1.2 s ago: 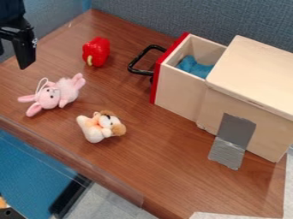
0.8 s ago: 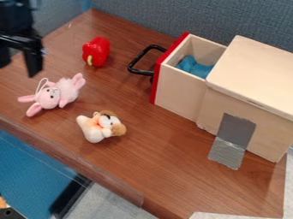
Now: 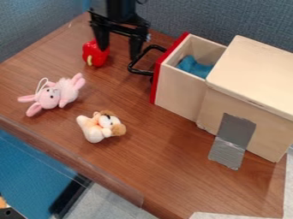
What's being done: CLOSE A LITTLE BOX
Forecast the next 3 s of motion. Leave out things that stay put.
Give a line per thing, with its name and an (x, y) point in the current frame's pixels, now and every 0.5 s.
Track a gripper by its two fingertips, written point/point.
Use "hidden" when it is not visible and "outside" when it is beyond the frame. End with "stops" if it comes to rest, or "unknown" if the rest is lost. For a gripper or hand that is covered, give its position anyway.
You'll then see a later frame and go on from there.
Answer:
wooden drawer with red front: (191, 79) (191, 79) (191, 79) (194, 81) (207, 86) (227, 93) (228, 94)
black robot gripper: (103, 50)/(133, 59) (114, 57)/(136, 64) (125, 64)/(140, 69) (134, 70)/(143, 73) (147, 75)/(153, 77) (165, 78)/(171, 81) (165, 78)/(172, 80)

